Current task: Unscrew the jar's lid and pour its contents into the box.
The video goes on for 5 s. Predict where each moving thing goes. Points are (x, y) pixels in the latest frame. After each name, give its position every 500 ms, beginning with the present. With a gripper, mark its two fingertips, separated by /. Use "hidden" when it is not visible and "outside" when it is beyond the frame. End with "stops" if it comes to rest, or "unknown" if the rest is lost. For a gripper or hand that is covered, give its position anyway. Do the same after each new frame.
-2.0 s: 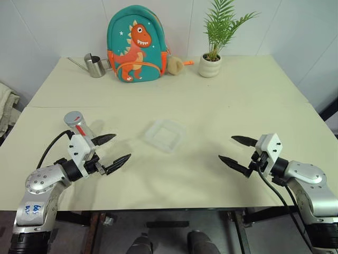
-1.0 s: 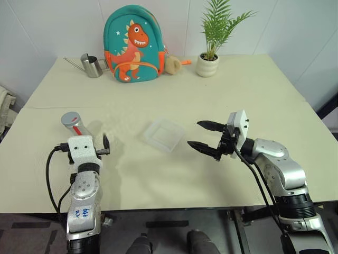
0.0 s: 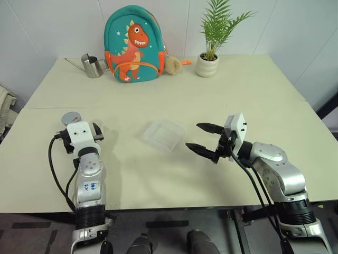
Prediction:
silver jar with red stripe: (79, 129) (79, 129) (98, 125) (145, 115) (158, 133) (168, 147) (170, 149) (171, 149) (171, 149) (175, 155) (173, 156)
gray lid with red arrow: (72, 119) (72, 118) (92, 112) (140, 99) (157, 118) (168, 133) (170, 136) (172, 135) (171, 135) (175, 140) (173, 142)
left gripper: (67, 125)/(93, 123) (67, 125)/(87, 122) (89, 120)/(105, 120) (144, 107)/(157, 114) (159, 125)/(169, 134) (170, 139)/(178, 150) (172, 140)/(181, 151) (173, 140)/(181, 151) (173, 140)/(182, 151) (180, 145)/(186, 159) (177, 147)/(184, 161)
right gripper: (196, 125)/(185, 143) (190, 125)/(180, 147) (190, 123)/(181, 147) (197, 122)/(186, 144) (183, 120)/(173, 142) (173, 119)/(164, 140) (166, 126)/(163, 138) (165, 122)/(160, 142) (164, 125)/(160, 142) (164, 131)/(165, 150) (162, 134)/(165, 157)

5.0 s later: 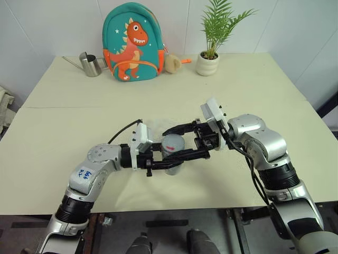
silver jar with red stripe: (173, 156) (167, 150) (168, 149) (167, 147) (166, 147) (167, 148) (168, 149) (169, 149) (168, 149) (168, 148) (168, 146)
gray lid with red arrow: (173, 142) (167, 136) (168, 135) (167, 134) (166, 134) (167, 135) (168, 136) (169, 136) (168, 136) (168, 135) (168, 133)
left gripper: (177, 147)/(184, 161) (172, 140)/(178, 153) (172, 139)/(180, 153) (171, 138)/(178, 151) (170, 138)/(178, 151) (171, 139)/(178, 152) (172, 140)/(180, 153) (173, 140)/(180, 153) (172, 140)/(179, 153) (172, 138)/(179, 152) (172, 137)/(179, 150)
right gripper: (162, 134)/(165, 157) (171, 129)/(174, 156) (153, 119)/(154, 146) (158, 117)/(158, 144) (162, 117)/(162, 143) (162, 117)/(162, 143) (155, 121)/(155, 148) (156, 121)/(155, 146) (181, 109)/(179, 132) (172, 111)/(171, 136) (165, 116)/(164, 141)

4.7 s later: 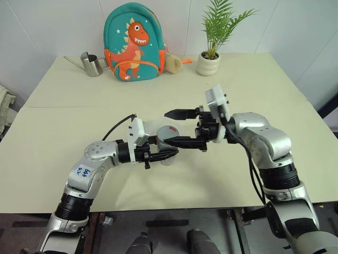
silver jar with red stripe: (168, 147) (168, 146) (168, 145) (167, 145) (166, 146) (166, 146) (167, 146) (167, 146) (166, 146) (165, 147) (162, 144)
gray lid with red arrow: (168, 134) (168, 132) (168, 131) (167, 132) (166, 133) (166, 133) (167, 132) (166, 133) (166, 133) (168, 127) (191, 126)
left gripper: (172, 138)/(179, 151) (172, 137)/(179, 150) (172, 136)/(179, 148) (170, 136)/(178, 149) (170, 137)/(177, 150) (170, 137)/(177, 151) (171, 137)/(177, 150) (170, 137)/(177, 150) (170, 137)/(177, 150) (168, 137)/(176, 151) (165, 135)/(173, 148)
right gripper: (164, 115)/(164, 141) (165, 116)/(164, 141) (167, 117)/(165, 141) (165, 117)/(164, 142) (156, 119)/(155, 144) (154, 119)/(153, 144) (160, 119)/(159, 143) (163, 120)/(162, 143) (160, 122)/(159, 141) (161, 117)/(160, 134) (187, 116)/(182, 129)

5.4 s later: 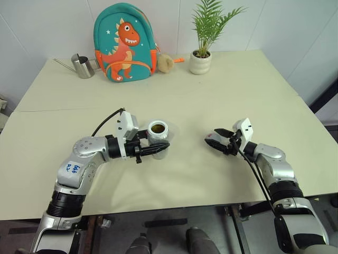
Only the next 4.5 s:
silver jar with red stripe: (158, 140) (152, 124) (145, 104) (148, 96) (154, 98) (153, 95) (104, 94) (80, 107) (71, 123) (69, 123)
small brown pellet: hidden hidden hidden hidden (154, 133) (152, 135) (151, 135) (148, 134) stops
left gripper: (161, 132)/(170, 144) (156, 114)/(161, 128) (150, 93)/(151, 108) (155, 89)/(150, 99) (165, 98)/(160, 96) (164, 94)/(158, 93) (97, 87)/(112, 93) (71, 103)/(90, 103) (60, 119)/(80, 119) (52, 134)/(75, 138)
right gripper: (214, 130)/(204, 140) (208, 127)/(198, 142) (201, 126)/(192, 144) (197, 126)/(189, 145) (194, 126)/(186, 145) (193, 126)/(185, 145) stops

